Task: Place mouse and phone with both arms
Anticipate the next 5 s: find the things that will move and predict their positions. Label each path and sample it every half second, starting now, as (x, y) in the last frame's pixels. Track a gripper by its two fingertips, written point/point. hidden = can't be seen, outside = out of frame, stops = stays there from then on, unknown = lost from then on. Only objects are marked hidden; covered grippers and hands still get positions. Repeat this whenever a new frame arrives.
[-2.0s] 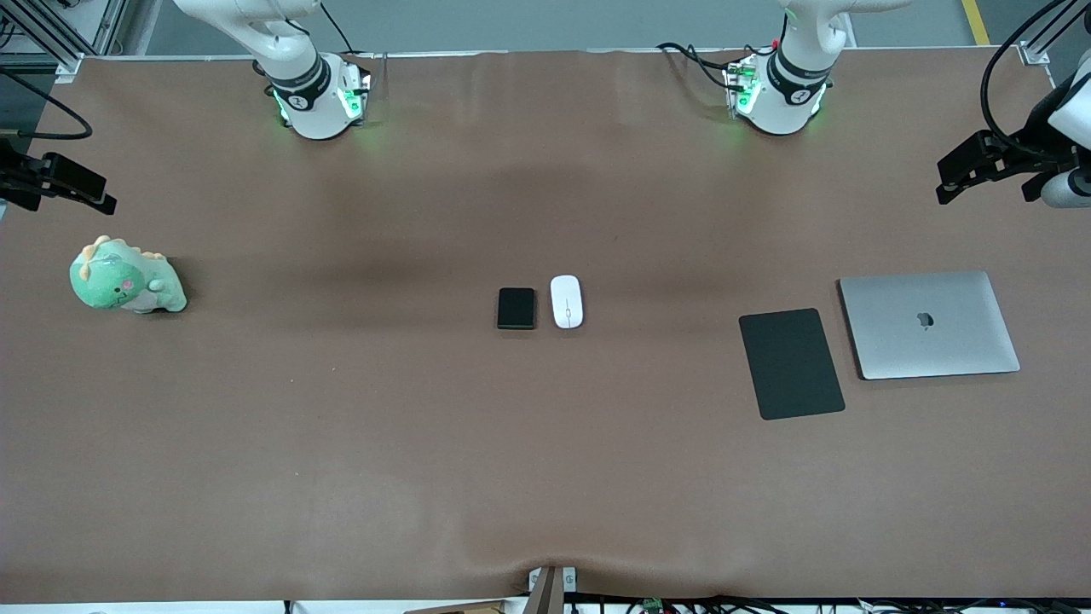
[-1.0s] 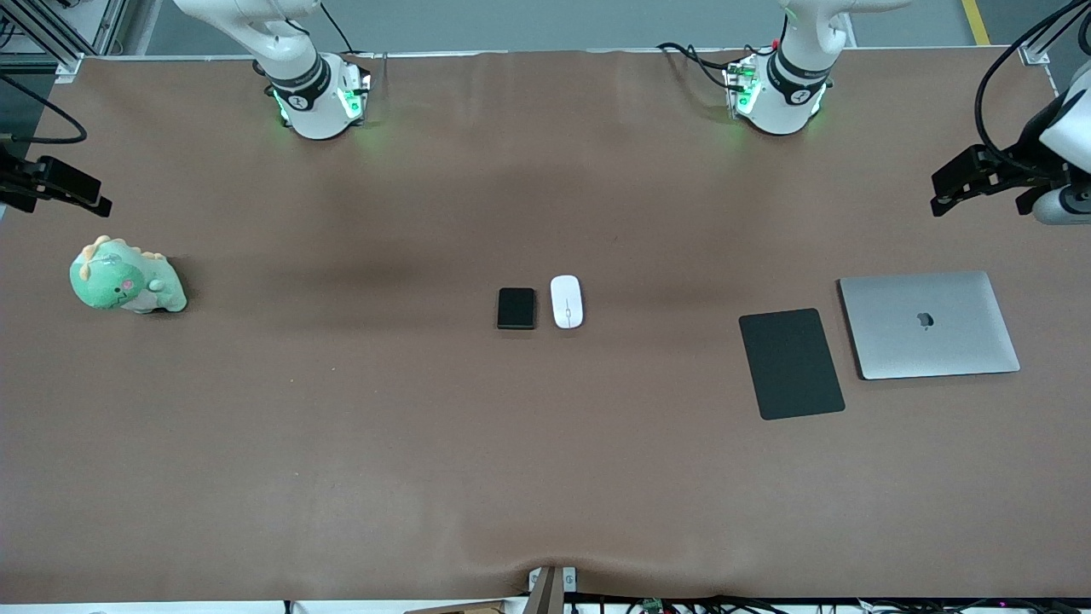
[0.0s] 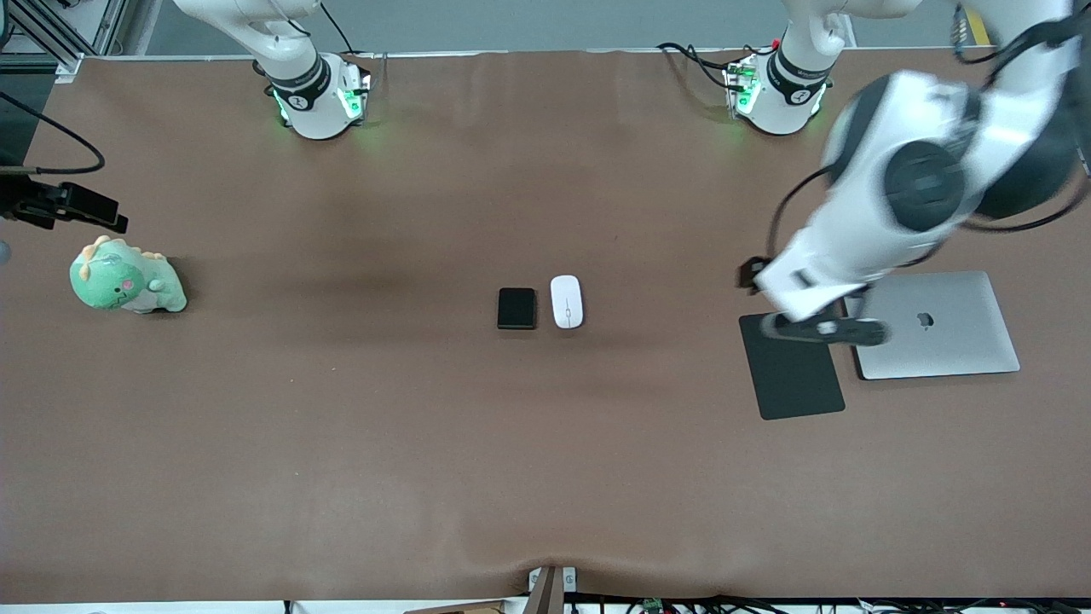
white computer mouse: (566, 302) (566, 302) (566, 302) (566, 302) (566, 302) (566, 302) hidden hidden hidden (857, 355) (841, 350)
robot's left gripper: (753, 288)/(816, 294) (622, 323)/(674, 329) (570, 340)/(619, 345) (552, 302)/(597, 305) (550, 295)/(594, 296) (547, 297)/(590, 296) (553, 300)/(583, 300) (578, 323)/(608, 321) (736, 369)/(771, 367) (840, 360)/(872, 357) (830, 353)/(859, 349)
robot's right gripper: (58, 224)/(125, 227) (79, 232)/(142, 236) (92, 248)/(152, 253) (136, 273)/(194, 274) (175, 293)/(229, 292) (223, 309)/(276, 307) (255, 313)/(307, 312) (304, 315)/(356, 317) (378, 321)/(429, 324) (414, 326)/(463, 326) (442, 327)/(488, 327)

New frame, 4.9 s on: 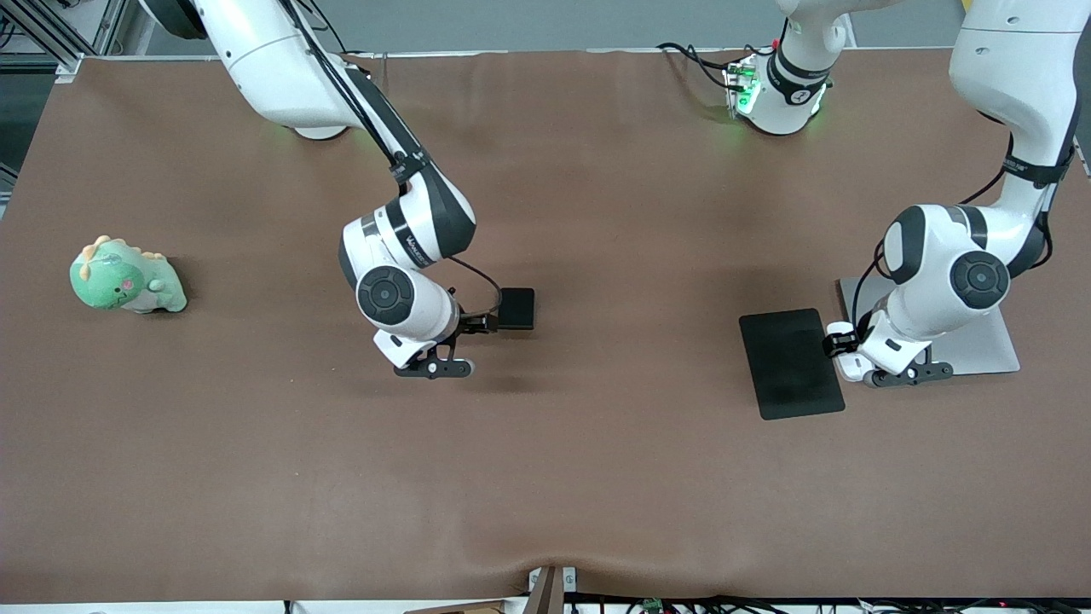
white computer mouse: (844, 350) (819, 353) (807, 358) (798, 363) stops
small black phone: (516, 309) (516, 309) (516, 309) (516, 309) (516, 309) (510, 311) (458, 326) (406, 330) (357, 319) (312, 310) (268, 300)
robot's left gripper: (831, 354)/(860, 350) (804, 352)/(833, 353) (787, 358)/(815, 359) (784, 362)/(816, 364) (824, 381)/(875, 383) (922, 309)/(993, 308) (951, 243)/(1030, 242) (912, 217)/(989, 217) (919, 220)/(994, 219) stops
robot's right gripper: (439, 328)/(485, 327) (470, 320)/(515, 321) (492, 318)/(534, 319) (496, 312)/(537, 313) (502, 311)/(537, 311) (484, 318)/(519, 320) (437, 336)/(473, 340) (381, 331)/(417, 338) (336, 321)/(372, 328) (287, 315)/(320, 319) (246, 304)/(278, 306)

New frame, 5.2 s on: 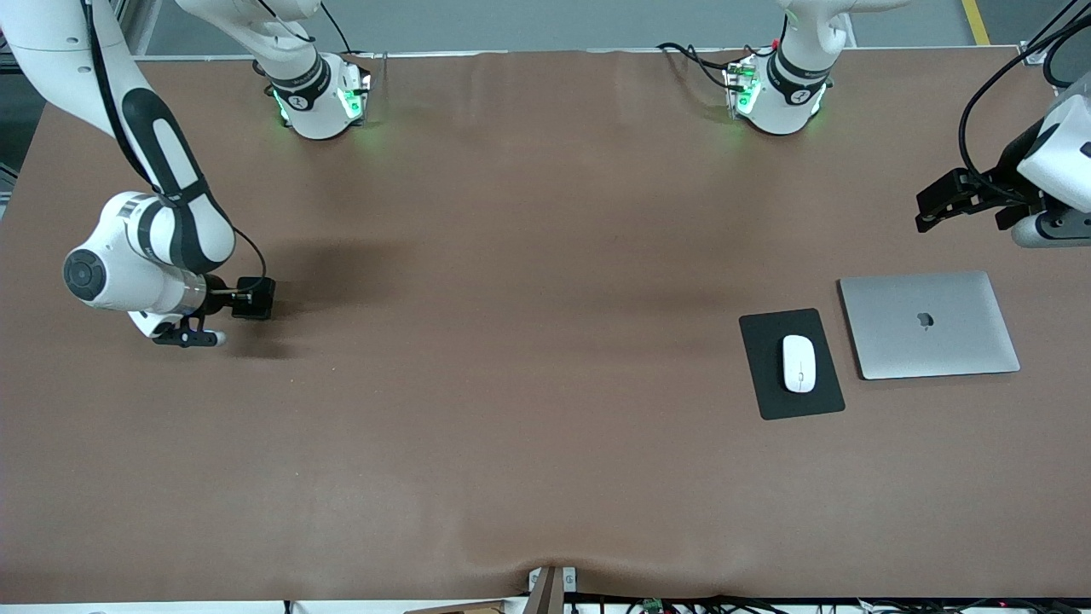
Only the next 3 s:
robot's left gripper: (921, 226)/(995, 224) (931, 205)/(1006, 202) (933, 198)/(1009, 196) (935, 197)/(1011, 194) (931, 198)/(1006, 195) stops
robot's right gripper: (235, 301)/(267, 302) (237, 296)/(269, 296) (224, 299)/(263, 300) (179, 341)/(224, 340) (128, 373)/(180, 370) (65, 379)/(127, 373) (36, 329)/(103, 321)

